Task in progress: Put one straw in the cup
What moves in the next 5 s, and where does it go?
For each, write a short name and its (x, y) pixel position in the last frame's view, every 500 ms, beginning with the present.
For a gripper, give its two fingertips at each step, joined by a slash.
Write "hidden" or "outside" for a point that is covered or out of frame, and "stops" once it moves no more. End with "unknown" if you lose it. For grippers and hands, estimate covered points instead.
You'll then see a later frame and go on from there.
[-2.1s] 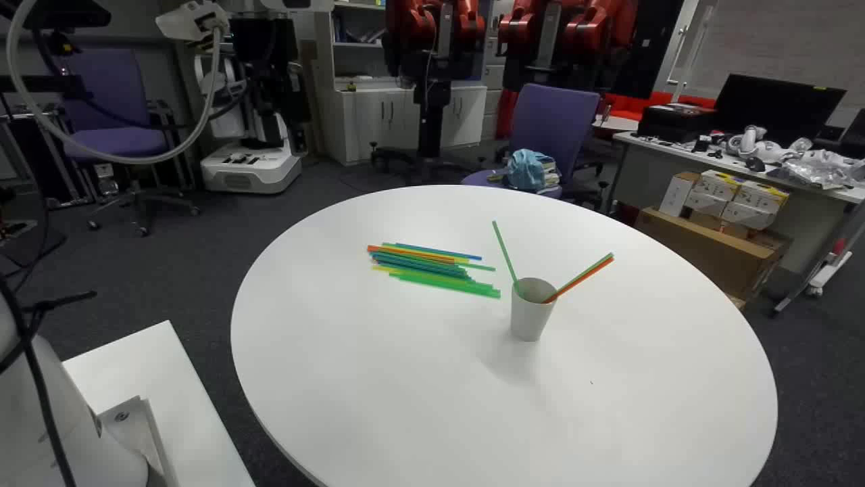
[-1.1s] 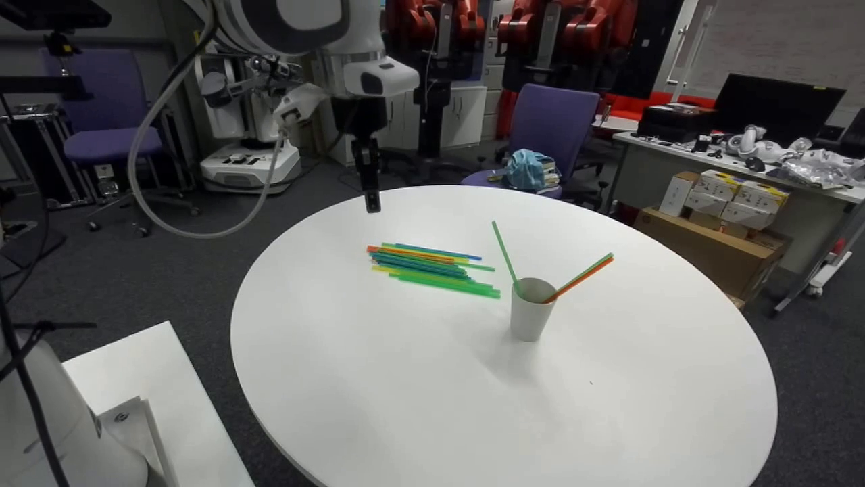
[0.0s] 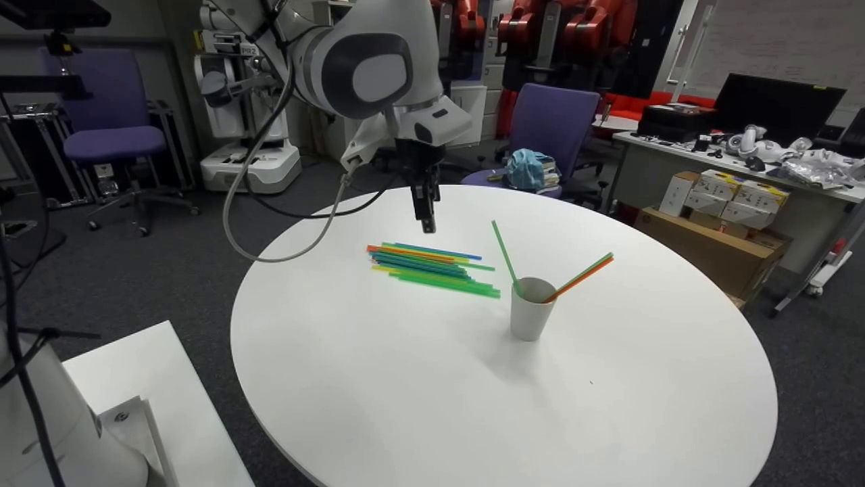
gripper: (432, 232)/(436, 203) (432, 250)/(437, 222) (446, 275)/(453, 250) (462, 280)/(467, 257) (452, 271)/(458, 251) (447, 278)/(453, 259) (450, 281)/(457, 261) (458, 280)/(465, 259) (454, 287)/(461, 264) (449, 285)/(455, 268) (452, 280)/(453, 276)

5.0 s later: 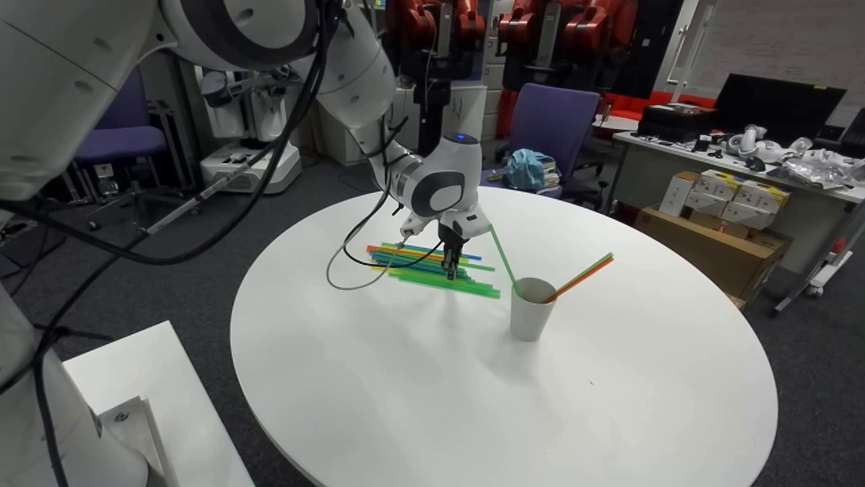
green straw: (450, 288) (450, 288) (450, 288) (450, 289) (450, 289) (441, 307) (433, 327) (428, 340) (424, 348) stops
gripper: (452, 280)/(453, 276) (452, 278)/(452, 277) (450, 283)/(455, 271) (449, 290)/(457, 267) (452, 288)/(456, 277) (455, 282)/(455, 282) (454, 284)/(456, 280) (452, 289)/(458, 272) (452, 285)/(461, 262) (430, 305)/(440, 281) (417, 327)/(429, 300)

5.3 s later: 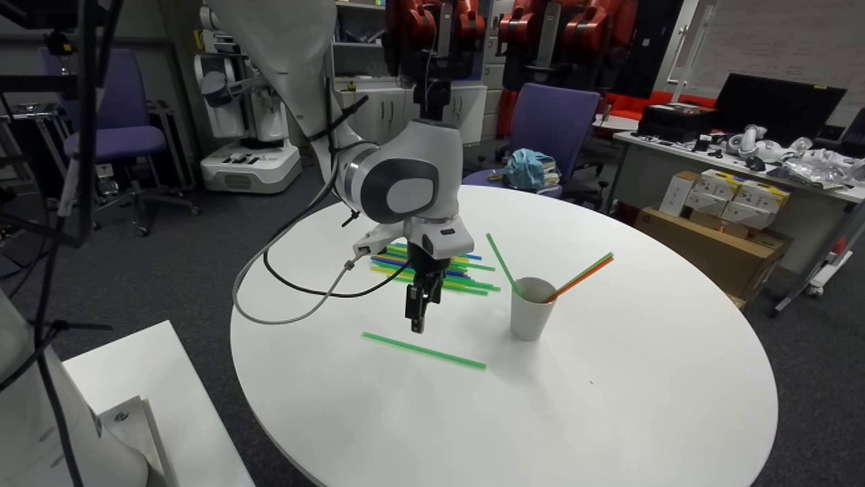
green straw: (424, 350) (424, 350) (424, 350) (424, 350) (424, 350) (442, 342) (480, 323) (518, 304) (556, 266) (583, 244) (600, 226)
gripper: (419, 331)/(435, 304) (414, 345)/(434, 317) (410, 355)/(429, 326) (412, 360)/(428, 330) (411, 363)/(426, 335) (419, 355)/(424, 344) (429, 348)/(429, 348) (500, 321)/(500, 321) (553, 262)/(553, 262) (578, 249)/(578, 248) (593, 244)/(593, 244)

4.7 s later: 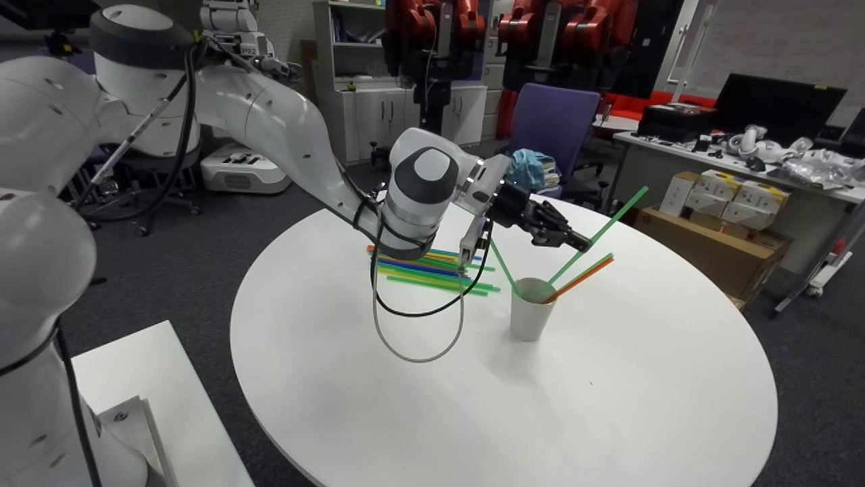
green straw: (592, 241) (607, 214) (602, 209) (593, 215) (585, 243) (581, 279) stops
gripper: (587, 246)/(587, 246) (601, 227)/(601, 227) (599, 211)/(599, 211) (587, 223)/(587, 223) (579, 232)/(579, 232) (577, 242)/(575, 227) (564, 250)/(562, 225) (534, 234)/(533, 207) (507, 219)/(506, 192) (486, 220)/(484, 191) (451, 227)/(449, 200)

